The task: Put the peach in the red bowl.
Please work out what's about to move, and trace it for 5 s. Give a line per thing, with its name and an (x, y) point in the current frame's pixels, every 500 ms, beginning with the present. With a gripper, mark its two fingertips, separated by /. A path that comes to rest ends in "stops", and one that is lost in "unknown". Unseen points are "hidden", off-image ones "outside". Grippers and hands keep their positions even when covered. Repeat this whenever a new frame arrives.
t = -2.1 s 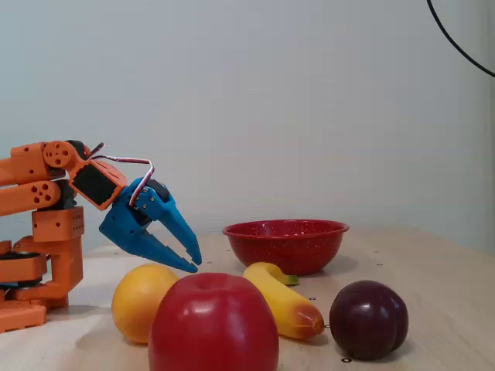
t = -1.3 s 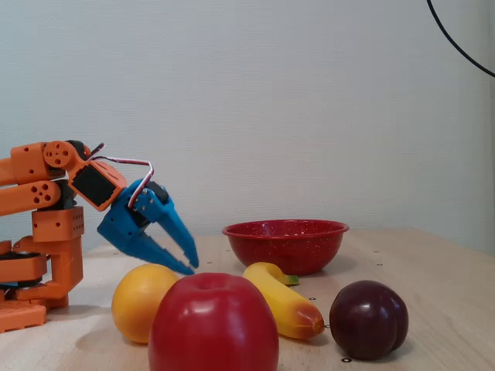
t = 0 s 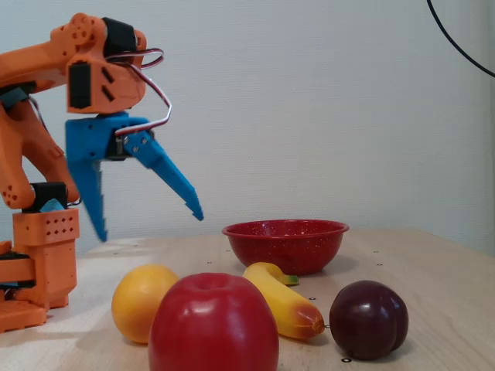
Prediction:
blue robot gripper: (104, 240)/(201, 219) (76, 275)/(203, 235) (85, 293)/(212, 249) (94, 311)/(221, 264) (103, 328)/(230, 278) (104, 336)/(234, 283) (104, 340)/(234, 287) (105, 340)/(235, 287) (106, 341)/(222, 299) (106, 339)/(211, 309) (102, 329)/(204, 307)

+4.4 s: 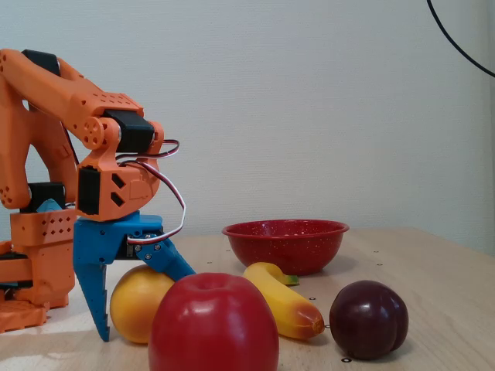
yellow-orange peach: (148, 304) (144, 301) (141, 299) (180, 203) (251, 95) (275, 145) (265, 212) (283, 229) (297, 242) stops
blue robot gripper: (107, 341)/(212, 309) (103, 331)/(205, 307) (99, 320)/(199, 306) (149, 228)/(226, 207) (242, 131)/(288, 75) (271, 176)/(299, 127) (258, 240)/(291, 201) (275, 198)/(293, 176) (276, 171)/(280, 164) (218, 210)/(223, 202) (209, 253)/(213, 244)

